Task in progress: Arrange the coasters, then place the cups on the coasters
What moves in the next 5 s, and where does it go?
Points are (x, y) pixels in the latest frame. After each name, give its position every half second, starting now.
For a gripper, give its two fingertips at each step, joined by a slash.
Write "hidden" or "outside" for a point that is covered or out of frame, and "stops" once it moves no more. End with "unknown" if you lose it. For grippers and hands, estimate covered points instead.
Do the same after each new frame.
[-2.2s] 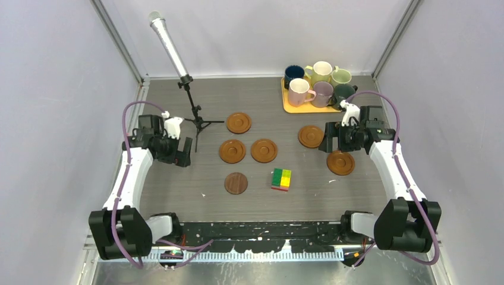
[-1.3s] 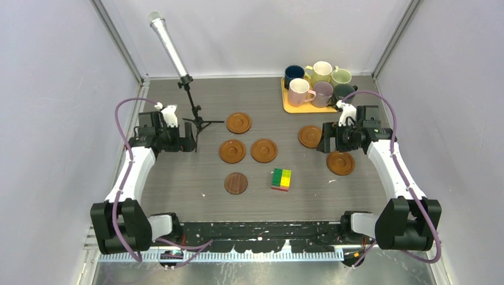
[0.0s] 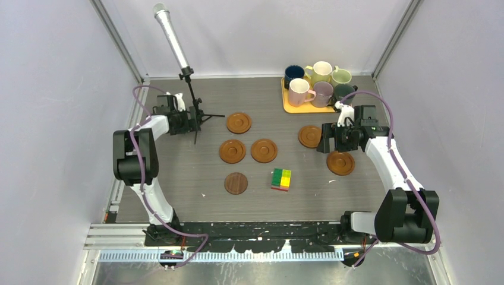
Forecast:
microphone on tripod stand: (187, 76) (190, 68) (192, 60) stops
brown round coaster: (232, 151) (232, 151) (232, 151) (232, 151) (232, 151) (232, 151) (230, 151) (213, 148) (189, 146) stops
brown round coaster: (264, 150) (264, 150) (264, 150) (264, 150) (264, 150) (264, 150) (264, 150) (256, 148) (244, 143) (244, 143) (254, 142)
robot's left gripper: (185, 132)/(200, 129) (186, 116)/(201, 112) (185, 113)/(201, 109) (176, 124)/(194, 126) (216, 142)/(230, 152) (217, 143)/(230, 154) (218, 140)/(232, 148) (198, 143)/(206, 147) (172, 141)/(183, 144) (187, 137)/(201, 144) (217, 119)/(231, 126)
robot's right gripper: (318, 149)/(335, 148) (317, 148)/(335, 146) (317, 143)/(334, 141) (297, 132)/(313, 128) (270, 134)/(284, 129) (267, 140)/(280, 135) (265, 148)/(276, 141) (262, 144)/(269, 140) (245, 140)/(251, 136) (248, 140)/(253, 136) (265, 138)/(271, 135)

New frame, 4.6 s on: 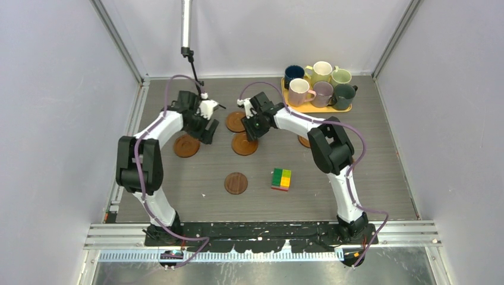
brown round coaster: (239, 123) (239, 123) (238, 122) (227, 134) (221, 141) stops
brown round coaster: (245, 143) (256, 141) (261, 140) (258, 140) (255, 139) stops
brown round coaster: (311, 136) (311, 136) (311, 136) (311, 136) (311, 136) (311, 136) (311, 136) (311, 136) (309, 137) (299, 139) (293, 140)
robot's left gripper: (197, 134)/(210, 142) (219, 117)/(233, 124) (224, 116)/(235, 121) (215, 128)/(224, 134) (208, 134)/(218, 140) (205, 136)/(217, 143) (203, 131)/(218, 140) (202, 141)/(217, 152) (202, 146)/(217, 158) stops
robot's right gripper: (250, 140)/(256, 137) (267, 137)/(272, 134) (267, 137)/(273, 134) (266, 137)/(271, 135) (257, 137)/(262, 134) (257, 138)/(264, 134) (267, 128)/(278, 124) (326, 130)/(338, 130) (315, 135)/(327, 134) (302, 137)/(309, 135) (296, 138)/(303, 136)

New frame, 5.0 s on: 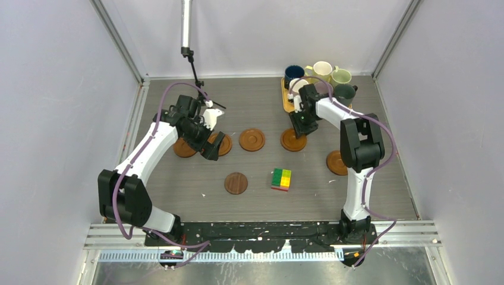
brown round coaster: (340, 163) (340, 163) (340, 163) (340, 163) (336, 155) (331, 148) (327, 144) (324, 142) stops
robot's left gripper: (202, 146)/(217, 158) (201, 147)/(217, 159) (203, 148)/(219, 159) (203, 149)/(219, 160) (203, 148)/(219, 160) (202, 149)/(218, 160) (202, 149)/(218, 160) (202, 149)/(218, 160) (195, 145)/(212, 153) (183, 139)/(201, 144) (182, 138)/(200, 142)
robot's right gripper: (297, 138)/(304, 135) (289, 138)/(301, 134) (331, 137)/(348, 135) (341, 161)/(355, 159) (342, 158)/(349, 156) (335, 146)/(343, 145) (330, 142)/(337, 140) (323, 136)/(333, 133) (276, 131)/(286, 124) (240, 168)/(247, 160) (237, 182)/(241, 174)

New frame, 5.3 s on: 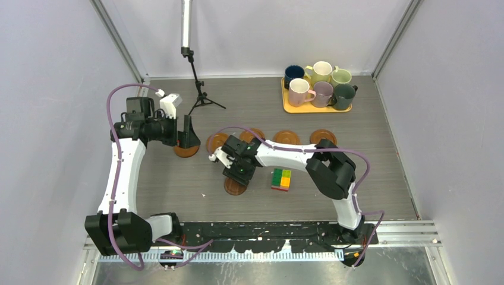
dark wooden coaster: (235, 184) (255, 194) (278, 194) (289, 195) (300, 196) (299, 191) (298, 186) (302, 182) (318, 177) (338, 176) (345, 162)
multicoloured toy brick block: (281, 179) (286, 179) (303, 177) (310, 174) (316, 170) (316, 169) (317, 168) (326, 172) (344, 178) (360, 184) (361, 185)
robot's right gripper: (242, 185)/(245, 178) (261, 195)/(263, 188) (289, 193)/(291, 187) (308, 193)/(312, 187) (305, 193)/(308, 188) (296, 184)/(299, 179) (298, 176)/(303, 171) (308, 176)/(313, 172) (327, 176)/(333, 173) (347, 171)/(353, 169) (357, 155)/(363, 154)

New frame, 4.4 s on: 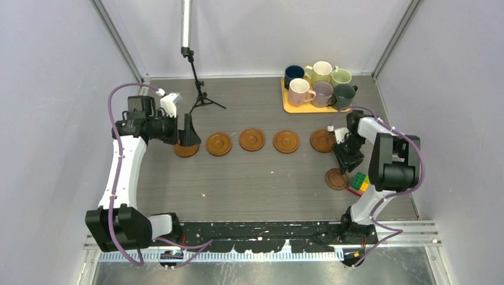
dark wooden coaster: (337, 179) (344, 165) (351, 151) (356, 141) stops
robot's left gripper: (182, 137)/(200, 140) (182, 137)/(200, 140) (182, 137)/(200, 140) (182, 137)/(200, 141) (180, 139)/(198, 145) (196, 141)/(212, 150) (240, 109)/(257, 115) (263, 98)/(276, 98) (274, 104)/(284, 104) (277, 102)/(286, 102) (282, 103)/(287, 103)
robot's right gripper: (343, 173)/(349, 171) (355, 160)/(361, 159) (362, 138)/(368, 137) (360, 135)/(368, 134) (359, 99)/(375, 98) (352, 106)/(361, 108) (357, 103)/(361, 105) (353, 103)/(356, 105) (352, 103)/(354, 104) (350, 102)/(352, 104) (348, 104)/(349, 105)

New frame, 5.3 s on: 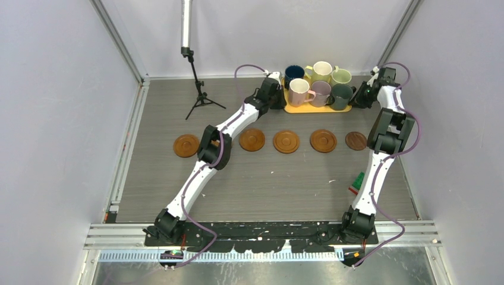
yellow tray: (317, 95) (311, 96) (295, 98) (276, 99) stops
navy blue mug: (295, 76) (288, 77) (272, 79) (252, 80) stops
cream mug: (321, 73) (315, 74) (298, 75) (279, 76) stops
light green mug: (340, 79) (334, 79) (318, 80) (298, 82) stops
pink mug: (300, 92) (293, 93) (276, 95) (256, 96) stops
mauve mug: (320, 94) (314, 94) (297, 96) (277, 97) (275, 97) stops
dark green mug: (341, 97) (335, 97) (318, 99) (298, 100) (295, 100) stops
robot's left gripper: (283, 104)/(286, 104) (281, 104)/(283, 104) (259, 107)/(260, 107) (241, 108)/(242, 108) (234, 110)/(240, 110) (225, 108)/(239, 109) (234, 119)/(249, 128) (238, 136)/(245, 151) (236, 144)/(243, 159) stops
robot's right gripper: (348, 105)/(349, 106) (346, 105)/(347, 106) (324, 107)/(325, 107) (306, 109)/(307, 109) (303, 111)/(308, 113) (314, 104)/(322, 107) (320, 100)/(333, 98) (314, 102)/(322, 91) (309, 105)/(314, 93) (306, 106)/(308, 96) (306, 114)/(309, 104)

